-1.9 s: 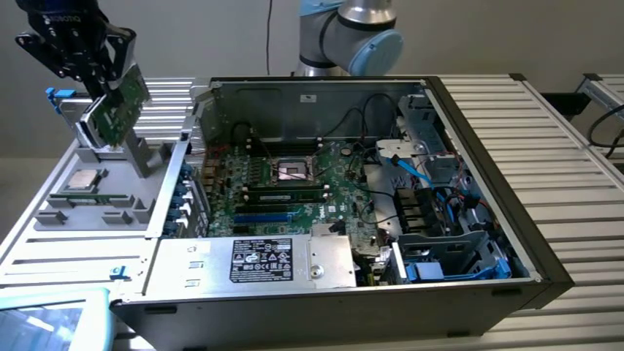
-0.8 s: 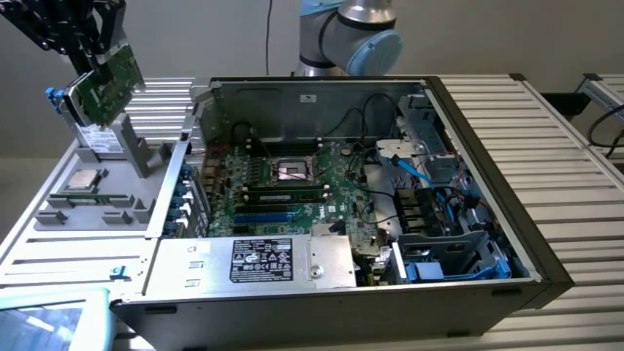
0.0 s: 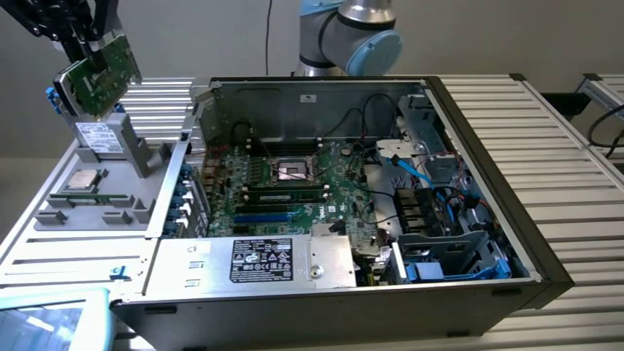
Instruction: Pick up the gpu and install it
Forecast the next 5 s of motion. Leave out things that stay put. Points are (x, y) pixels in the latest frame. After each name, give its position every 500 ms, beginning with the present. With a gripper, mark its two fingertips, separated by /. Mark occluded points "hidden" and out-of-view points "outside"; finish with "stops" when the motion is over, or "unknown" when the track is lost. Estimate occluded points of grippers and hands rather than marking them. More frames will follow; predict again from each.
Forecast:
green graphics card with black cooler: (97, 79) (99, 78) (100, 77) (102, 76) (103, 74) (104, 72) (104, 70) (105, 69) stops
gripper: (99, 70)/(85, 71) (100, 70)/(86, 70) (102, 69)/(87, 70) (104, 69)/(89, 70) (106, 68)/(90, 70) (107, 67)/(92, 70) (109, 66)/(94, 70) (110, 65)/(96, 69) (112, 63)/(97, 67) stops

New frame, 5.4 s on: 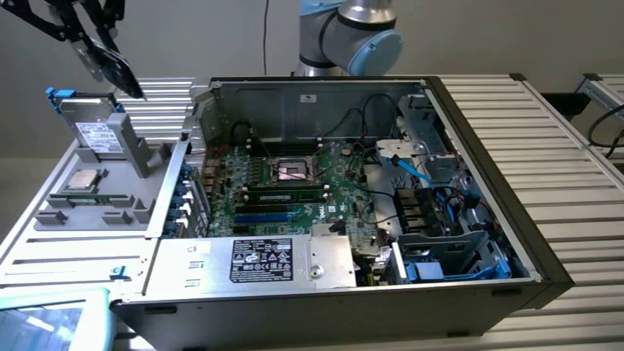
green graphics card with black cooler: (105, 64) (105, 65) (104, 66) (103, 67) (102, 68) (100, 69) (99, 69) (99, 69) (98, 69) (95, 65) (91, 59)
gripper: (114, 59)/(101, 64) (114, 59)/(102, 65) (114, 59)/(103, 66) (114, 60)/(104, 66) (114, 60)/(105, 67) (114, 61)/(105, 68) (113, 61)/(105, 68) (112, 61)/(105, 68) (111, 61)/(105, 68) (110, 59)/(105, 66) (105, 48)/(99, 55)

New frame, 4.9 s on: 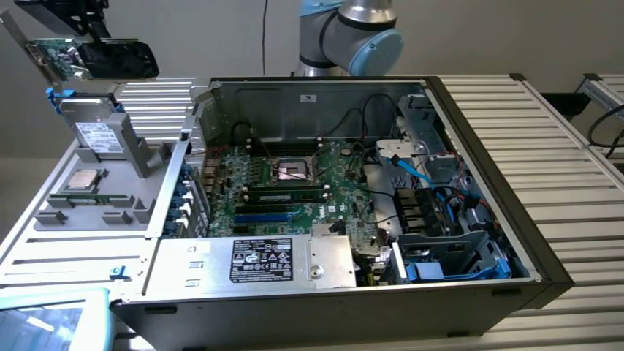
green graphics card with black cooler: (92, 59) (89, 56) (90, 55) (103, 55) (120, 55) (138, 55) (155, 55) (173, 55) (191, 55) (208, 55) (225, 55)
gripper: (106, 50)/(100, 57) (102, 46)/(96, 52) (103, 46)/(97, 52) (118, 45)/(113, 52) (135, 45)/(130, 52) (153, 45)/(148, 52) (170, 45)/(166, 51) (187, 44)/(184, 51) (205, 44)/(202, 50) (222, 43)/(219, 50) (239, 44)/(237, 50)

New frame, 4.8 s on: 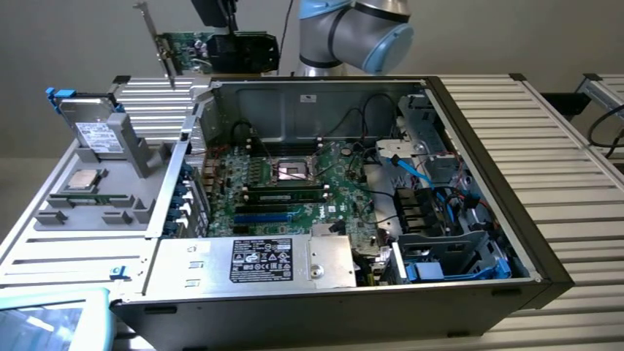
green graphics card with black cooler: (218, 55) (235, 55) (248, 58) (257, 62) (259, 74) (260, 85) (260, 96) (260, 105) (261, 114) (261, 121) (261, 124)
gripper: (232, 44)/(230, 50) (249, 44)/(247, 50) (265, 46)/(264, 53) (270, 54)/(269, 60) (271, 65)/(270, 72) (271, 77)/(270, 85) (272, 87)/(270, 95) (272, 98)/(271, 106) (273, 106)/(271, 114) (273, 114)/(271, 123) (273, 115)/(272, 124)

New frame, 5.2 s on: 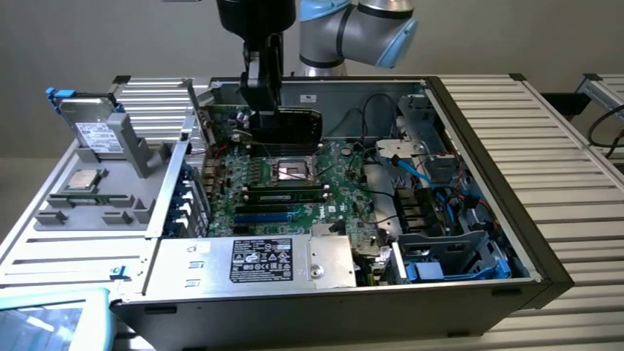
green graphics card with black cooler: (261, 125) (259, 131) (257, 137) (257, 147) (256, 155) (256, 160) (256, 165) (256, 171) (255, 173) stops
gripper: (274, 117)/(272, 126) (271, 123)/(269, 132) (270, 131)/(268, 139) (270, 140)/(268, 150) (270, 150)/(268, 159) (271, 159)/(268, 168) (270, 162)/(268, 172) (270, 164)/(268, 174) (269, 166)/(267, 176) stops

